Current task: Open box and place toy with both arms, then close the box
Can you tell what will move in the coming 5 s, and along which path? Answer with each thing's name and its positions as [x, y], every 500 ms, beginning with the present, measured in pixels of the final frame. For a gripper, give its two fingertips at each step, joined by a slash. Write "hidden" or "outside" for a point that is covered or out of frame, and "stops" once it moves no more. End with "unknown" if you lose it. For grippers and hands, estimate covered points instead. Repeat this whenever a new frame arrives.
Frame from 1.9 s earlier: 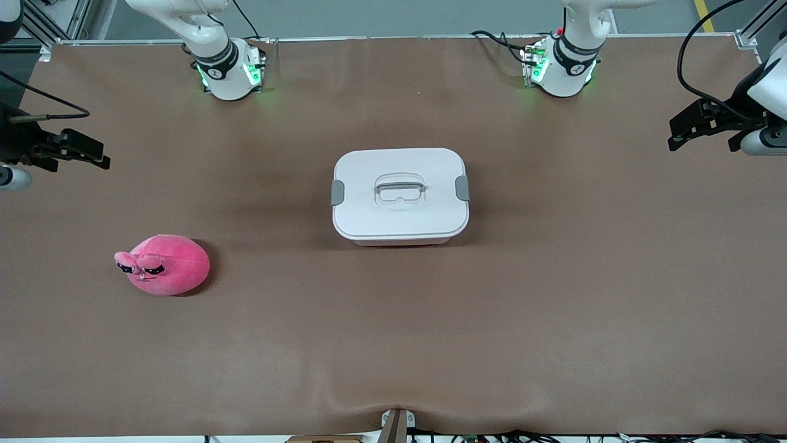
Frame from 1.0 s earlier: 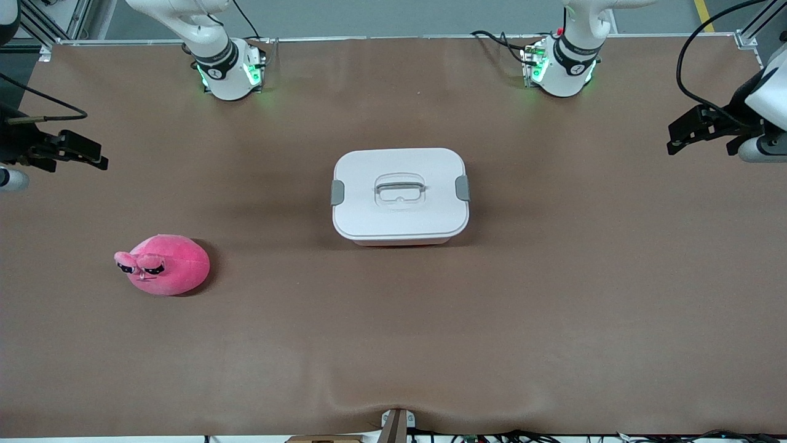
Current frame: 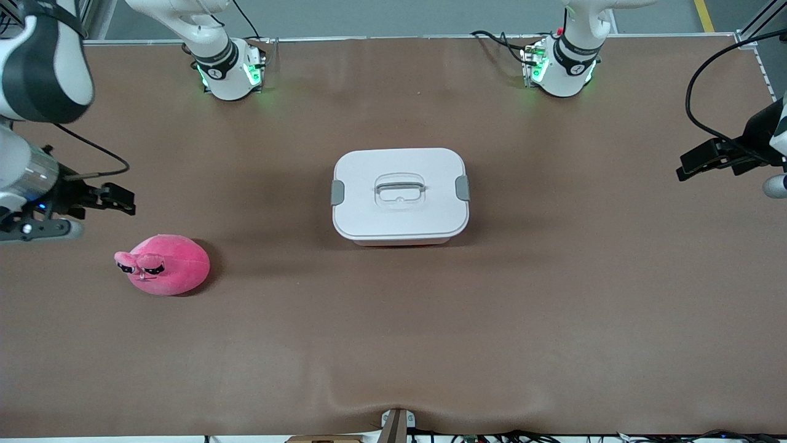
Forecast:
pink plush toy: [164, 265] [164, 265] [164, 265] [164, 265] [164, 265] [164, 265] [164, 264] [166, 262] [150, 273] [133, 284] [114, 294]
robot's left gripper: [681, 177]/[731, 171] [646, 184]/[688, 167] [607, 183]/[643, 158] [560, 181]/[591, 149] [523, 182]/[546, 144] [477, 186]/[490, 146] [430, 192]/[436, 154] [406, 199]/[407, 163] [399, 197]/[397, 162] [397, 195]/[395, 161] [400, 191]/[399, 174]
robot's right gripper: [85, 214]/[131, 210] [96, 227]/[142, 220] [121, 251]/[163, 238] [126, 264]/[164, 246] [130, 269]/[167, 250] [134, 269]/[170, 249] [138, 272]/[173, 252] [151, 264]/[168, 254] [152, 257]/[157, 253] [118, 279]/[122, 273] [92, 289]/[95, 283]

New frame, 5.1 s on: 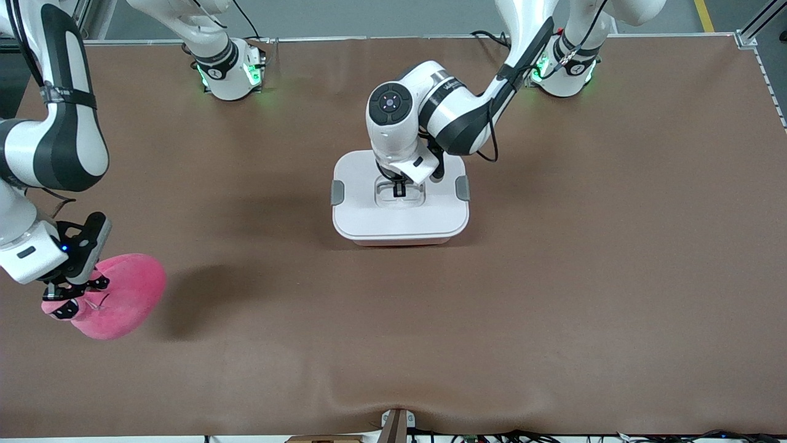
pink plush toy: [109, 297] [116, 308] [122, 317] [130, 323] [136, 327] [168, 323] [246, 293] [287, 252] [326, 211] [335, 191] [348, 176]
white box lid with handle: [400, 193] [401, 191] [410, 190] [426, 192] [459, 194] [504, 205] [535, 215] [562, 219] [588, 223] stops
robot's left gripper: [400, 189]/[399, 177] [399, 186]/[399, 184] [401, 184]/[401, 182] [422, 188]/[422, 185] [457, 189]/[457, 186] [506, 201]/[506, 198] [539, 211]/[538, 208] [579, 216]/[579, 213] [594, 219]/[593, 216] stops
robot's right gripper: [95, 290]/[97, 284] [99, 298]/[101, 292] [108, 310]/[109, 304] [120, 314]/[120, 308] [122, 318]/[121, 312] [157, 313]/[155, 308] [240, 279]/[236, 275] [317, 219]/[312, 215] [337, 190]/[332, 186] [353, 163]/[348, 159] [358, 150]/[354, 145]

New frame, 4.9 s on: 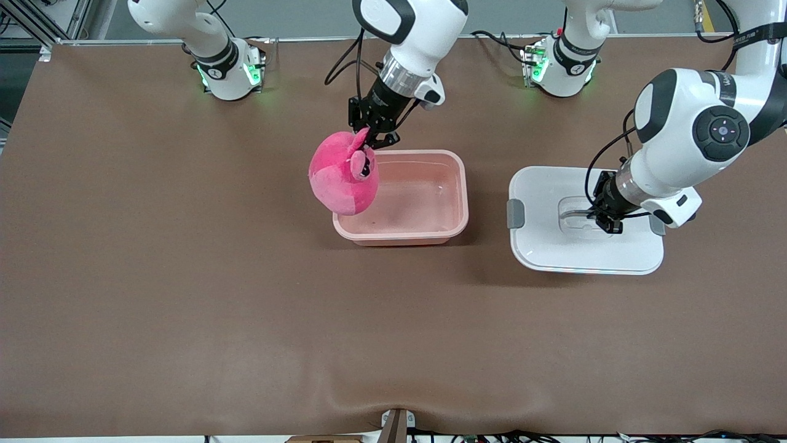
pink plush toy: [343, 174] [368, 185] [392, 196] [409, 203] [409, 203] [409, 203] [409, 203] [409, 203] [409, 203] hidden hidden
white box lid with handle: [585, 220] [585, 220] [585, 220] [585, 220] [584, 220] [565, 217] [535, 208] [506, 200] [470, 195] [443, 195] [424, 190]
robot's left gripper: [592, 217]/[591, 214] [592, 216]/[592, 214] [592, 217]/[592, 214] [592, 217]/[592, 214] [591, 217]/[591, 215] [571, 214]/[571, 211] [541, 206]/[541, 203] [513, 197]/[513, 194] [473, 190]/[473, 187] [443, 190]/[442, 188] [426, 184]/[426, 182]
robot's right gripper: [357, 151]/[353, 147] [357, 153]/[351, 146] [365, 163]/[341, 135] [368, 162]/[343, 133] [351, 176]/[329, 144] [256, 236]/[256, 196] [132, 279]/[166, 245] [87, 287]/[132, 268] [117, 285]/[159, 275] [131, 256]/[173, 246] [113, 212]/[155, 204]

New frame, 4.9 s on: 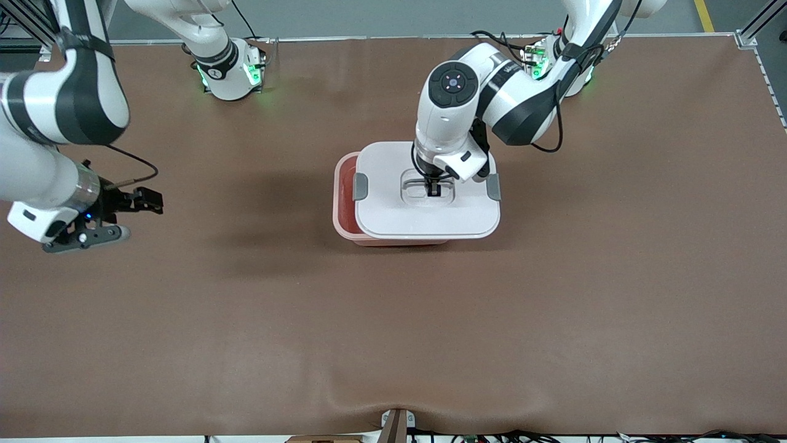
white box lid with handle: [427, 191] [413, 189] [409, 191] [409, 194] [405, 190] [402, 193] stops
robot's left gripper: [429, 186]/[429, 183] [413, 183]/[412, 181] [408, 183]/[407, 181] [410, 188]/[410, 186] [404, 184]/[404, 181] [402, 187]/[402, 184] stops
robot's right gripper: [117, 220]/[159, 211] [88, 188]/[133, 186] [73, 177]/[121, 175] [60, 182]/[109, 181] [57, 192]/[106, 193] [53, 186]/[102, 187] [38, 187]/[90, 188] [32, 176]/[83, 178] [52, 169]/[103, 169] stops

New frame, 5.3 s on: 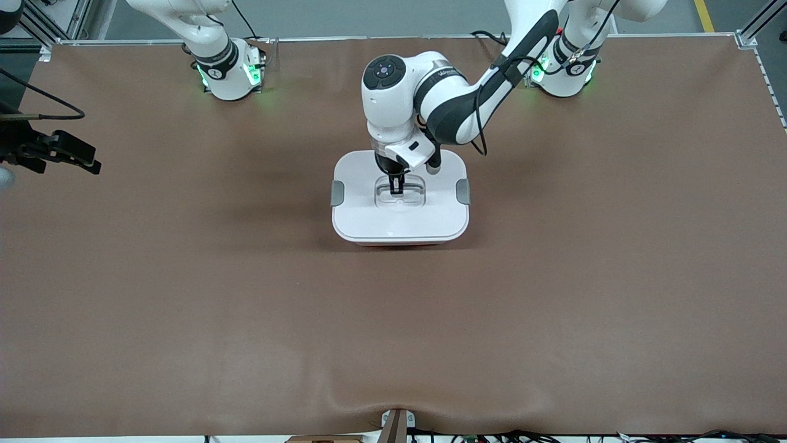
robot's left gripper: [398, 196]/[398, 184] [410, 209]/[407, 177] [444, 220]/[443, 185] [483, 231]/[489, 193] [521, 246]/[536, 209] [564, 256]/[587, 222] [612, 241]/[647, 213] [663, 209]/[706, 190] [693, 169]/[742, 156] [713, 137]/[766, 131] [723, 137]/[777, 133]
robot's right gripper: [47, 169]/[97, 169] [47, 169]/[97, 169] [48, 170]/[99, 170] [41, 167]/[93, 167] [27, 156]/[85, 158] [18, 143]/[74, 149] [49, 139]/[100, 152] [62, 147]/[112, 158] [36, 165]/[87, 167] [47, 168]/[98, 167] [53, 168]/[103, 167]

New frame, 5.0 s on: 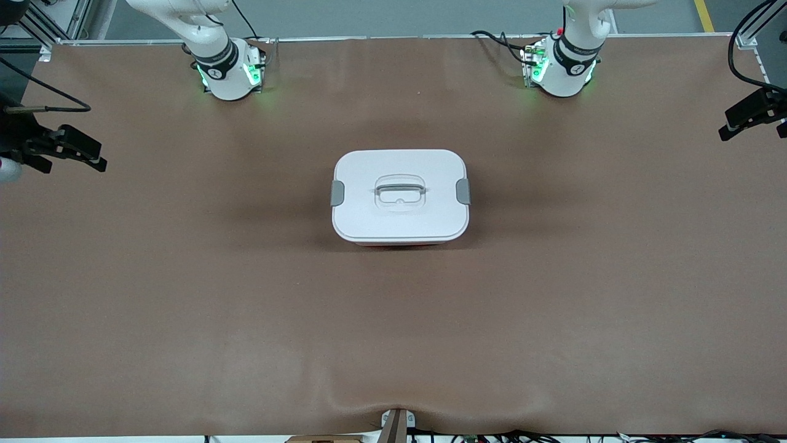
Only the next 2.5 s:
robot's left gripper: [723, 137]/[777, 133] [714, 132]/[768, 129] [712, 133]/[766, 130] [708, 136]/[762, 134] [707, 142]/[761, 140] [705, 149]/[759, 147]

